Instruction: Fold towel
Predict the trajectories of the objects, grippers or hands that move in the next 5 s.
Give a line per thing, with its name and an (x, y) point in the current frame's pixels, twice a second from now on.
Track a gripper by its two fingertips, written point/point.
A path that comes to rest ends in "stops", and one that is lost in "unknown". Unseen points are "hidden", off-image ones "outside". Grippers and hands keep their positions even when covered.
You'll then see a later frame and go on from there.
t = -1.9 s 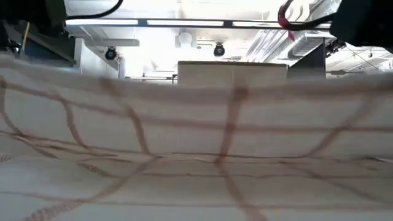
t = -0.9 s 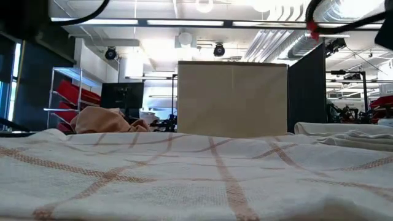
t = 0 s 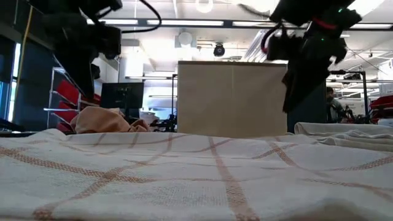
white plaid towel: (193, 177) (193, 177) (193, 177) (194, 173) (195, 152) (188, 125) (189, 135) (190, 145) (189, 147) stops
robot's left gripper: (92, 101)/(90, 97) (86, 118)/(77, 115) (72, 143)/(64, 143) (62, 150)/(58, 151) (77, 111)/(77, 111) (66, 79)/(66, 79) (21, 103)/(21, 103) outside outside (38, 100)/(38, 100) outside
robot's right gripper: (289, 109)/(285, 112) (285, 137)/(280, 137) (286, 137)/(281, 137) (287, 152)/(286, 151) (271, 98)/(271, 98) (308, 73)/(308, 73) (317, 109)/(317, 109) (387, 118)/(359, 127) outside/(374, 115) (288, 87)/(288, 88) (360, 171)/(360, 171)

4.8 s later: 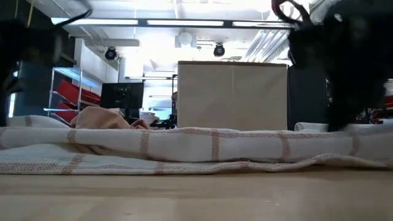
white plaid towel: (187, 149) (192, 152) (201, 150) (211, 147) (221, 144) (187, 139) (154, 140) (143, 145) (137, 149) (133, 147) (137, 146)
robot's left gripper: outside outside outside outside outside (8, 161)/(8, 161) (61, 160)/(61, 160) (59, 161)/(59, 161) (87, 107)/(87, 107) (101, 148)/(101, 148) (152, 119)/(152, 119)
robot's right gripper: (329, 142)/(329, 142) (366, 106)/(366, 106) (325, 122)/(340, 124) (296, 164)/(321, 162) (333, 109)/(334, 109) (246, 53)/(247, 54) (141, 84)/(141, 85) (118, 43)/(131, 76) (159, 25)/(165, 42) (210, 133)/(210, 133) (275, 140)/(275, 140)

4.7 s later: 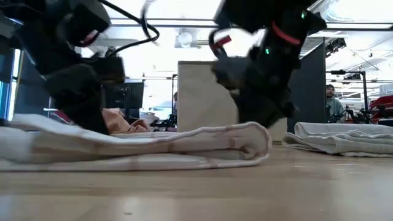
white plaid towel: (132, 147) (141, 145) (164, 143) (210, 141) (230, 141) (232, 141) stops
pink towel with white lines: (109, 125) (109, 125) (109, 125) (109, 125) (109, 125) (109, 125) (109, 125) (109, 125) (109, 125) (102, 109) (91, 80)
robot's left gripper: (110, 146)/(110, 146) (160, 81)/(160, 81) (78, 87)/(78, 87) (35, 115)/(35, 115) (32, 119)/(31, 119) (45, 97)/(45, 97) (108, 41)/(108, 41) (102, 95)/(107, 94) (98, 122)/(107, 124) (117, 108)/(118, 108) (104, 20)/(105, 19)
robot's right gripper: (240, 151)/(240, 151) (254, 115)/(254, 115) (208, 148)/(208, 148) (256, 149)/(256, 149) (263, 149)/(263, 149) (256, 61)/(256, 61) outside outside (271, 1)/(271, 1) (274, 6)/(274, 6) (277, 9)/(277, 9)

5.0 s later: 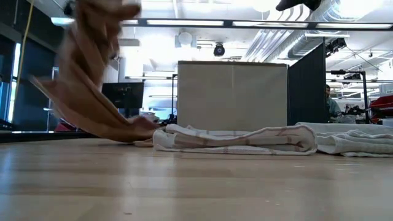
pink towel with white lines: (91, 80) (76, 95) (93, 110) (156, 125) (169, 128) (169, 128) (168, 117) (197, 81) (163, 85) (158, 84) (163, 84)
robot's left gripper: (104, 20)/(105, 19) outside outside (108, 57)/(109, 50) (101, 74)/(79, 69) (133, 102)/(111, 107) (119, 92)/(118, 92) outside outside outside outside
robot's right gripper: (277, 9)/(277, 9) (276, 10)/(276, 10) (274, 12)/(274, 12) (270, 19)/(270, 19) (268, 39)/(268, 39) (268, 38)/(268, 38) (267, 38)/(267, 38) (263, 43)/(263, 43) (239, 22)/(239, 22) (179, 1)/(184, 11) (140, 69)/(159, 83)

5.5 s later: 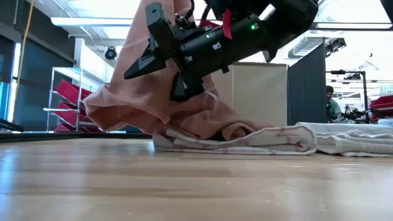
pink towel with white lines: (167, 86) (169, 85) (165, 85) (174, 69) (189, 51) (187, 59) (197, 67) (188, 74) (185, 70) (210, 125) (204, 127)
robot's left gripper: outside outside outside outside outside outside outside outside outside (123, 0)/(123, 0) (107, 9)/(107, 9)
robot's right gripper: (126, 78)/(143, 95) (127, 94)/(141, 110) (145, 66)/(145, 66) outside outside outside outside outside outside outside outside

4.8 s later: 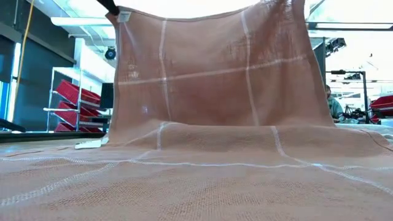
pink towel with white lines: (206, 129) (199, 125) (196, 117) (196, 128) (196, 152) (196, 172) (196, 172) (196, 172) (196, 172) (200, 162) (205, 146)
robot's left gripper: (117, 15)/(117, 15) (68, 3)/(68, 3) outside outside outside outside (80, 110)/(72, 108) (82, 117)/(71, 114) (88, 118)/(77, 117) (93, 139)/(84, 138) (72, 135)/(71, 135)
robot's right gripper: outside outside outside outside outside outside (358, 88)/(348, 92) (361, 139)/(345, 138) (343, 139)/(342, 139) (328, 137)/(328, 137) (328, 122)/(328, 122)

